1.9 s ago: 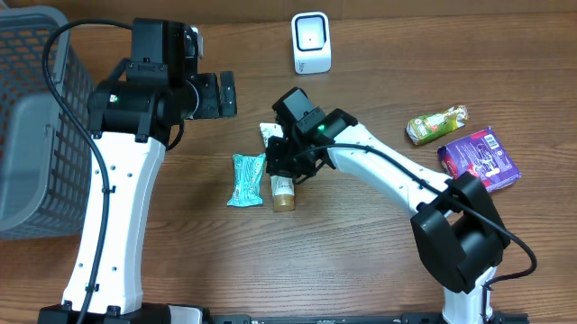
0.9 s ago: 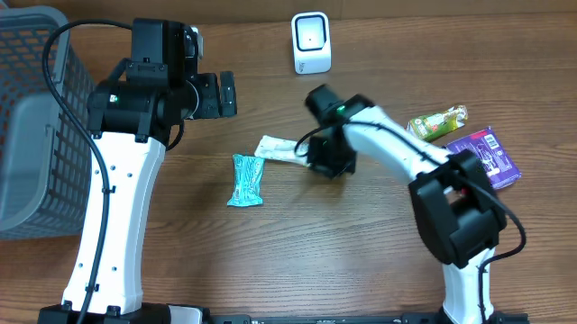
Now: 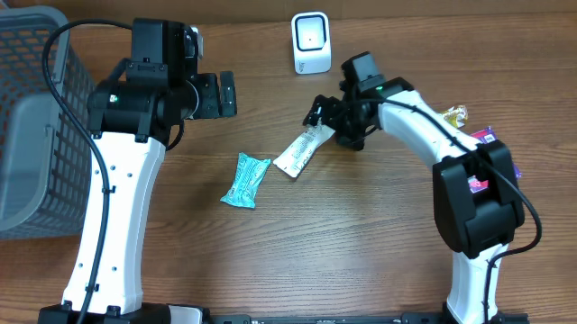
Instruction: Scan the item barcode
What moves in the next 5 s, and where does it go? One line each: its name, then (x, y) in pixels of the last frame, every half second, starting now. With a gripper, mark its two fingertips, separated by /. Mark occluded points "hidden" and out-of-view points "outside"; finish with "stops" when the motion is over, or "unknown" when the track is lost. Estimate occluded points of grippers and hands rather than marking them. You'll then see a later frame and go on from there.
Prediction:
white tube with gold cap: (313, 142) (315, 142) (324, 141) (350, 140) (354, 140) (349, 141) (342, 114) (339, 72) (354, 36) hidden (331, 14)
right gripper: (334, 136)/(317, 122) (329, 141)/(316, 131) (331, 145)/(322, 138) (354, 146)/(346, 140) (353, 145)/(343, 140) (350, 145)/(340, 141) (340, 120)/(334, 117) (334, 85)/(330, 80) (350, 46)/(343, 41) (338, 7)/(328, 4) (337, 16)/(329, 10)

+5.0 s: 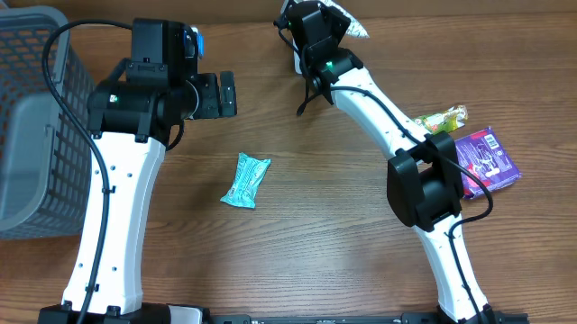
white tube with gold cap: (331, 14) (334, 25) (336, 26) (373, 36) (408, 58) (426, 114) (460, 130) (476, 141) stops
green snack pack: (436, 124) (436, 124) (436, 124) (436, 124) (436, 124) (442, 127) (474, 150) (489, 166) stops
purple package: (479, 163) (479, 163) (479, 163) (479, 163) (479, 163) (481, 164) (501, 180) (518, 199) (521, 203) stops
right gripper: (337, 16)/(329, 10) (339, 28)/(332, 21) (342, 30)/(333, 22) (378, 42)/(369, 34) (411, 65)/(400, 56) (427, 120)/(416, 109) (467, 135)/(452, 115) (477, 123)/(446, 90) (393, 126)/(356, 98) (301, 157)/(271, 141) (265, 175)/(245, 165)

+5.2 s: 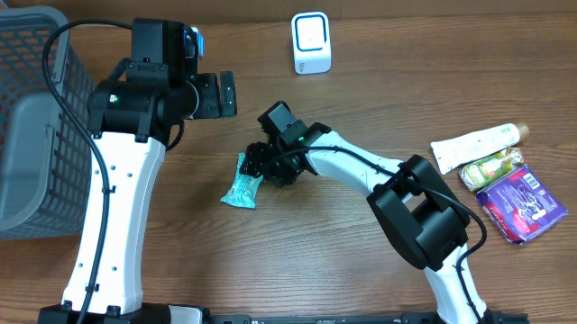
teal packet: (246, 181) (252, 179) (286, 168) (320, 157) (320, 157) (320, 157) (320, 154) (320, 152) (329, 137) (323, 138) (323, 138)
right gripper: (259, 178)/(242, 169) (265, 172)/(256, 165) (299, 159)/(289, 152) (339, 150)/(320, 140) (342, 137)/(329, 127) (335, 137)/(322, 126) (335, 141)/(323, 130) (334, 146)/(324, 133) (350, 148)/(343, 139) (371, 144)/(343, 133) (352, 144)/(331, 132)

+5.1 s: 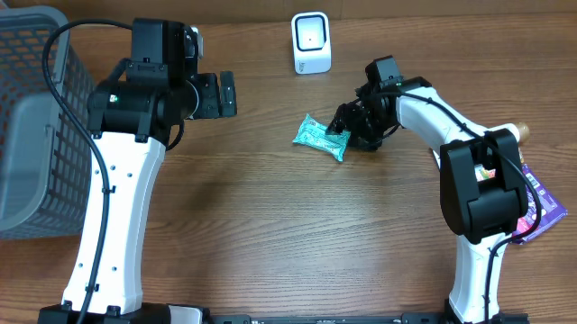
teal packet: (323, 138) (312, 136) (317, 138) (338, 114) (356, 91) hidden (326, 17) (347, 19) (384, 23) (422, 27) (445, 49)
right gripper: (350, 144)/(329, 131) (337, 145)/(325, 136) (340, 143)/(334, 137) (359, 117)/(354, 112) (377, 98)/(372, 93) (355, 29)/(349, 24) (330, 17)/(321, 14) (353, 22)/(345, 19) (394, 30)/(388, 25) (435, 39)/(431, 32) (465, 70)/(457, 57)

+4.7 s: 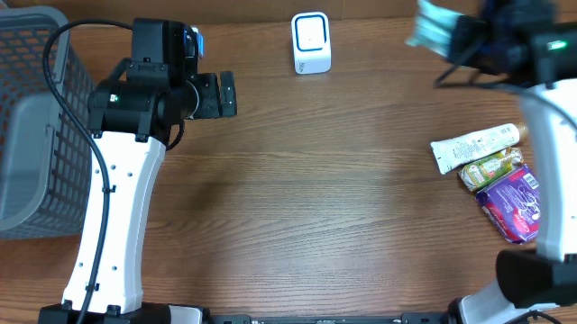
teal packet: (440, 29) (449, 68) (457, 106) stops
left gripper: (151, 76)/(227, 76) (151, 76)/(227, 76) (151, 76)/(227, 76) (151, 76)/(227, 76) (151, 76)/(227, 76) (151, 76)/(227, 76) (151, 76)/(227, 76) (151, 76)/(227, 76) (151, 76)/(227, 76) (133, 73)/(215, 73) (111, 69)/(199, 69)
right gripper: (454, 42)/(451, 35) (474, 95)/(462, 76) (493, 147)/(472, 116) (497, 170)/(472, 139) (486, 179)/(468, 149) (487, 175)/(460, 154) (493, 174)/(444, 172) (480, 178)/(433, 177) (472, 181)/(426, 180) stops

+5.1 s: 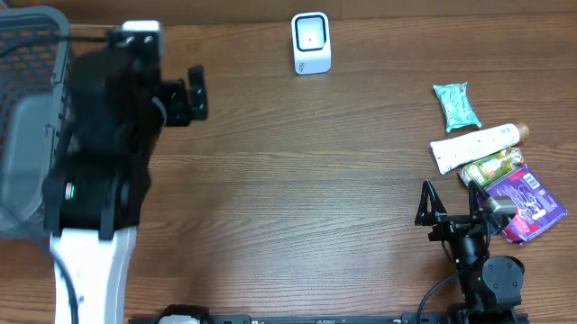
left gripper: (106, 68)/(196, 68) (131, 116)/(208, 120) (155, 164)/(220, 171) (168, 182)/(226, 190) stops

